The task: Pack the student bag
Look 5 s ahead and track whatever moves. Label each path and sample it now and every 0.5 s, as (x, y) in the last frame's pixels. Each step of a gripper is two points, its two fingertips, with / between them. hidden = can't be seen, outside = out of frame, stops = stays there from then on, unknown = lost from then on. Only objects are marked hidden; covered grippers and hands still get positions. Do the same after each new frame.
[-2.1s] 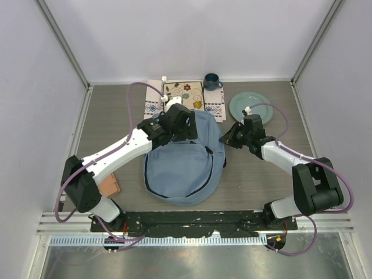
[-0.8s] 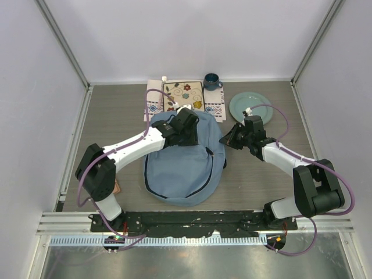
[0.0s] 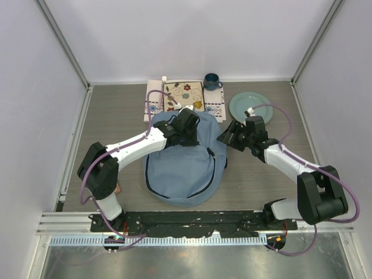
robot's left gripper: (197, 143)/(197, 143) (198, 139)/(198, 139) (197, 140)/(197, 140) (197, 140)/(197, 140) (196, 139)/(196, 139) (181, 137)/(181, 137) (187, 139)/(197, 138) (192, 142)/(201, 141) (194, 142)/(202, 141) (197, 142)/(200, 142) (197, 141)/(200, 141)
robot's right gripper: (218, 139)/(228, 144) (207, 140)/(215, 142) (201, 147)/(207, 147) (202, 151)/(209, 151) (204, 151)/(204, 151) stops

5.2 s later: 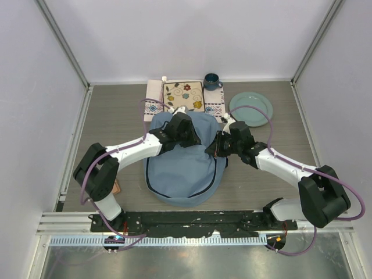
robot's left gripper: (198, 141)/(200, 140) (198, 140)/(203, 139) (199, 140)/(199, 140) (197, 140)/(197, 140) (193, 141)/(193, 141) (191, 139)/(191, 139) (191, 139)/(191, 139) (187, 136)/(187, 136) (186, 141)/(196, 139) (191, 142)/(201, 138) (197, 141)/(201, 140)
robot's right gripper: (206, 151)/(206, 151) (206, 151)/(206, 151) (206, 151)/(206, 151) (204, 152)/(206, 152) (206, 145)/(211, 145) (200, 146)/(211, 147) (204, 151)/(205, 151) (206, 152)/(206, 152) (205, 152)/(209, 152) (205, 154)/(208, 154) (204, 155)/(206, 155)

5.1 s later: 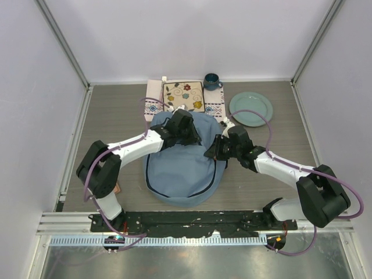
robot's left gripper: (198, 141)/(201, 140) (202, 144)/(202, 144) (201, 144)/(202, 144) (198, 143)/(207, 140) (193, 140)/(205, 138) (196, 140)/(209, 141) (198, 141)/(210, 144) (198, 142)/(207, 147) (199, 143)/(200, 144) (199, 141)/(199, 141) (191, 139)/(191, 139)
robot's right gripper: (204, 155)/(206, 155) (204, 155)/(205, 155) (210, 145)/(215, 146) (210, 143)/(214, 145) (227, 136)/(233, 140) (246, 137)/(251, 141) (247, 138)/(253, 142) (247, 138)/(253, 143) (248, 138)/(253, 143) (240, 140)/(246, 144) (215, 146)/(220, 148)

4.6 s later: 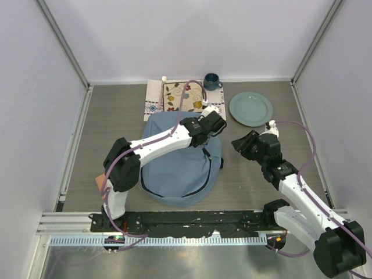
robot's left gripper: (197, 137)/(197, 137) (191, 140)/(191, 140) (190, 140)/(190, 140) (190, 140)/(190, 140) (176, 139)/(176, 139) (151, 142)/(151, 142) (133, 145)/(151, 142) (111, 148)/(130, 137) (94, 175)/(107, 158) (96, 187)/(106, 169) (103, 190)/(112, 171)
robot's right gripper: (233, 142)/(238, 146) (204, 149)/(209, 150) (201, 153)/(206, 153) (201, 154)/(201, 154) (203, 153)/(203, 153) (204, 152)/(204, 152) (204, 148)/(212, 150) (203, 130)/(216, 133) (176, 143)/(189, 141) (169, 145)/(180, 143) (156, 151)/(168, 147)

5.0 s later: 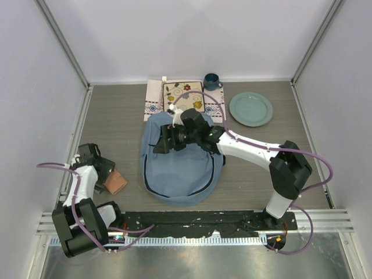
tan leather wallet: (113, 181) (117, 179) (121, 177) (124, 176) (126, 175) (128, 173) (144, 165) (186, 131) (213, 134) (224, 132) (224, 135)
robot's left gripper: (104, 188)/(112, 170) (110, 176)/(117, 159) (111, 175)/(118, 158) (114, 175)/(121, 158) (117, 174)/(123, 159) (119, 173)/(125, 159) (102, 157)/(111, 140) (111, 146)/(123, 132) (155, 129)/(174, 129) (170, 131)/(188, 134) (169, 137)/(186, 143)
robot's right gripper: (154, 152)/(165, 148) (129, 169)/(139, 165) (126, 176)/(138, 173) (123, 173)/(134, 173) (127, 173)/(132, 173) (128, 174)/(129, 174) (136, 168)/(139, 167) (186, 128)/(188, 129) (214, 134)/(217, 135) (225, 131)/(228, 133) (224, 135)/(226, 136)

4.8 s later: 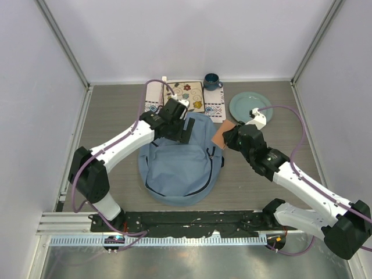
blue backpack: (181, 159) (181, 159) (181, 159) (183, 158) (184, 158) (184, 157) (186, 154) (190, 148) (193, 145) (195, 143) (195, 142)
tan leather wallet: (224, 134) (222, 136) (217, 136) (203, 144) (188, 157) (184, 156) (186, 150) (194, 142) (198, 137) (197, 134) hidden
robot's left gripper: (171, 135)/(188, 140) (168, 135)/(182, 140) (173, 140)/(175, 141) (178, 134)/(178, 134) (178, 133)/(178, 133) (179, 132)/(179, 132) (180, 132)/(180, 132) (183, 135)/(183, 135) (185, 136)/(186, 136) (187, 137)/(188, 137) (183, 136)/(189, 135)
robot's right gripper: (225, 134)/(227, 135) (222, 136)/(225, 137) (221, 137)/(223, 138) (202, 139)/(204, 139) (188, 157)/(190, 158) (185, 153)/(186, 155) (186, 149)/(187, 151) (198, 138)/(199, 139) (198, 134)/(200, 135) (194, 132)/(196, 134) (183, 130)/(185, 131)

